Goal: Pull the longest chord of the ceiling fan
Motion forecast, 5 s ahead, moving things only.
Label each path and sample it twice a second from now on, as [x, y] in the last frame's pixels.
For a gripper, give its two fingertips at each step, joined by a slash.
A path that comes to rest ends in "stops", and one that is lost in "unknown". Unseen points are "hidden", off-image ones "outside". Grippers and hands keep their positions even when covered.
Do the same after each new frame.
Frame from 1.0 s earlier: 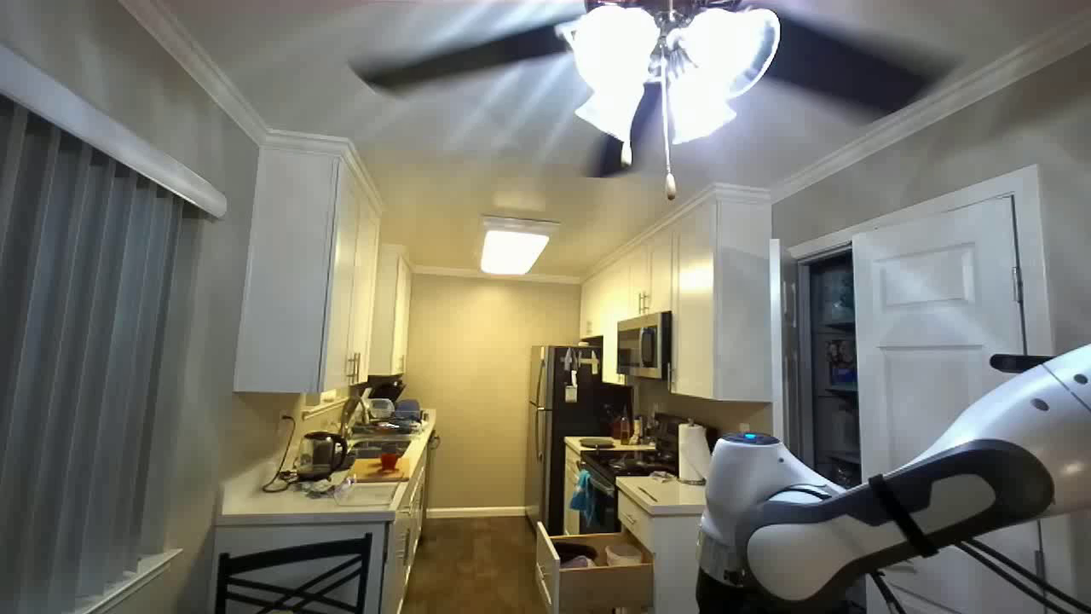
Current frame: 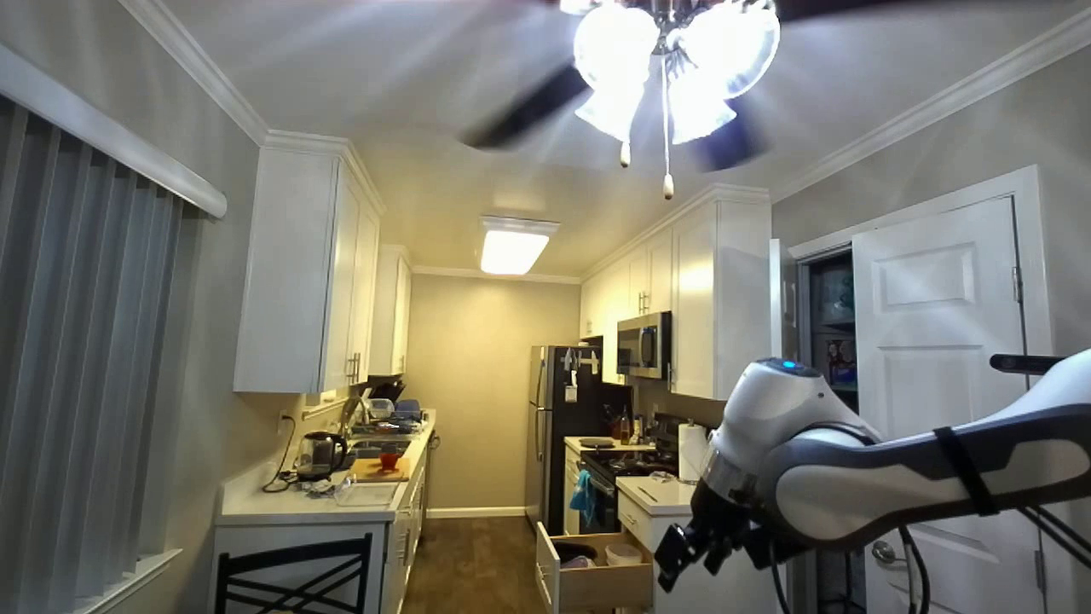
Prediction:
gripper: [709, 572]/[666, 587] [690, 439]/[647, 441] [685, 336]/[640, 329] [685, 327]/[639, 320] [686, 277]/[641, 268] [674, 234]/[628, 226] [694, 207]/[647, 198] [696, 207]/[649, 199] [699, 183]/[651, 176] [697, 165]/[647, 160] [705, 181]/[656, 176]

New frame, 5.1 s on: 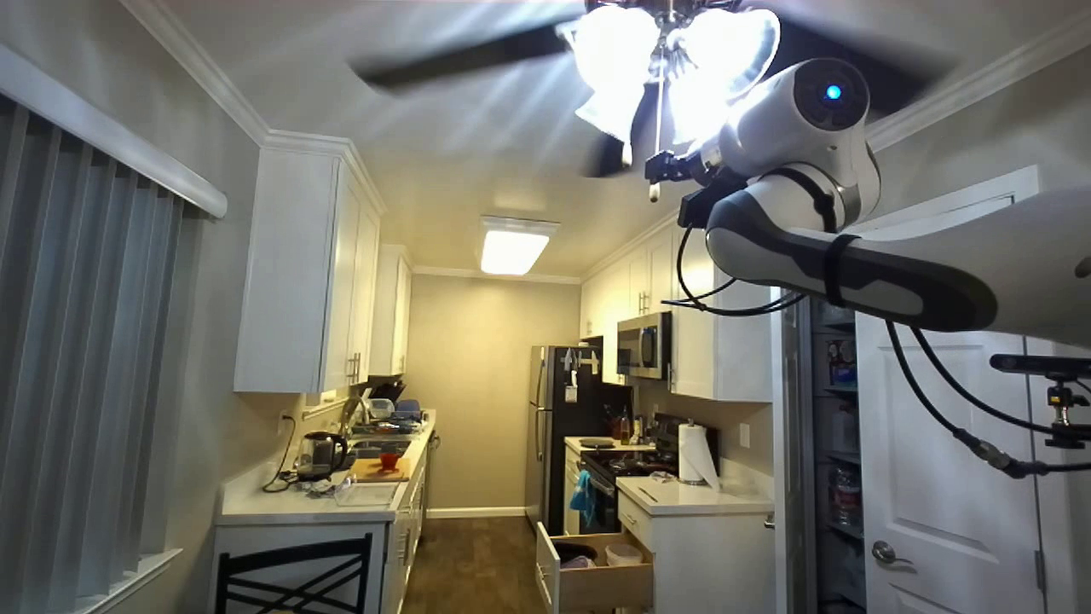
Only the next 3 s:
long pull chain with wooden knob: [658, 135] [666, 133] [666, 135] [668, 138] [658, 136] [634, 126] [634, 116]
gripper: [703, 183]/[655, 179] [694, 191]/[651, 187] [684, 190]/[664, 188] [678, 187]/[669, 186] [673, 194]/[664, 195] [679, 193]/[660, 197] [694, 199]/[655, 208]

